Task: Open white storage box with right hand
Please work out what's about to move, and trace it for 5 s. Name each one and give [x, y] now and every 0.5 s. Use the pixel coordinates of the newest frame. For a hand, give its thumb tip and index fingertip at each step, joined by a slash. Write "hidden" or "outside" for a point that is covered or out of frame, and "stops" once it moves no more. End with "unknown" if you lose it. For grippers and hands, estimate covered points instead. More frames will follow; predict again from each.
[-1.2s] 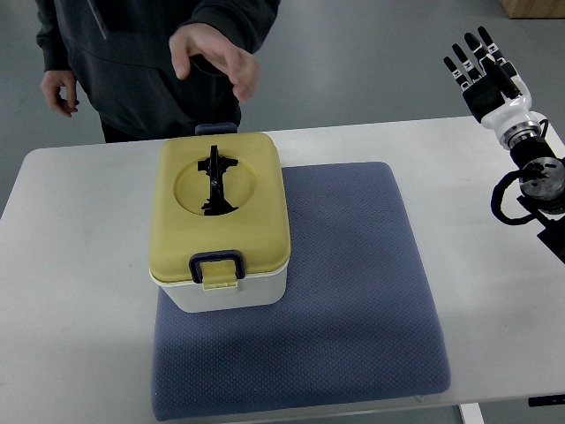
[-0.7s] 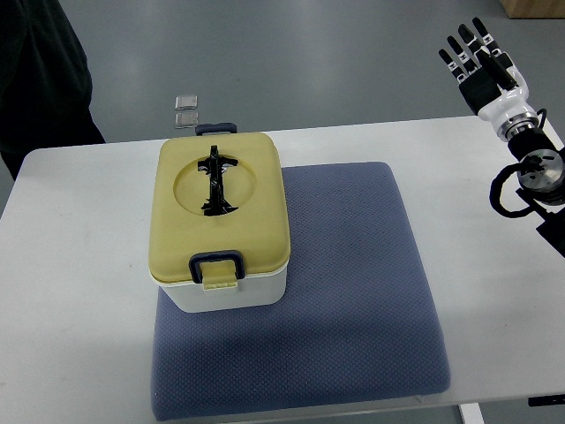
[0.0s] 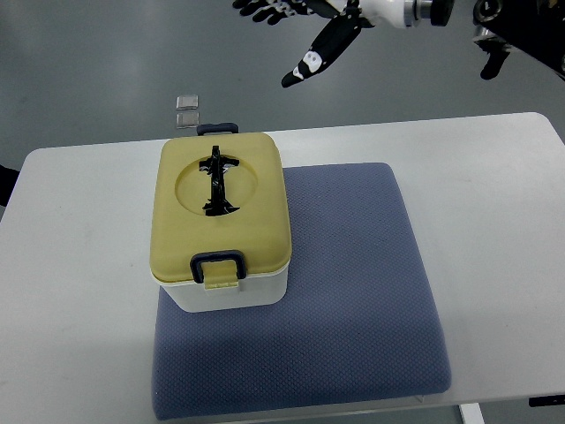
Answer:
yellow lid with black handle: [220, 206] [220, 206] [220, 206] [220, 206] [217, 201] [229, 163] [329, 101] [359, 157] [380, 207] [364, 230] [362, 227]
white and black robot hand: [284, 84]/[237, 5] [266, 144]/[184, 103] [252, 172]/[172, 144] [236, 182]/[173, 164] [224, 170]/[198, 172] [244, 115]/[219, 117] [345, 59]/[323, 61] [379, 123]/[359, 122] [401, 181]/[381, 178] [376, 201]/[348, 191] [385, 168]/[341, 116]

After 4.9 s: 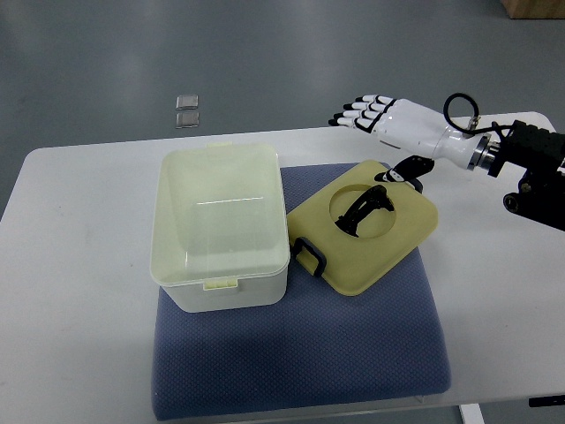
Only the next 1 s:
white and black robot hand: [377, 178]/[331, 123] [417, 128]/[384, 86] [458, 78]/[437, 48]

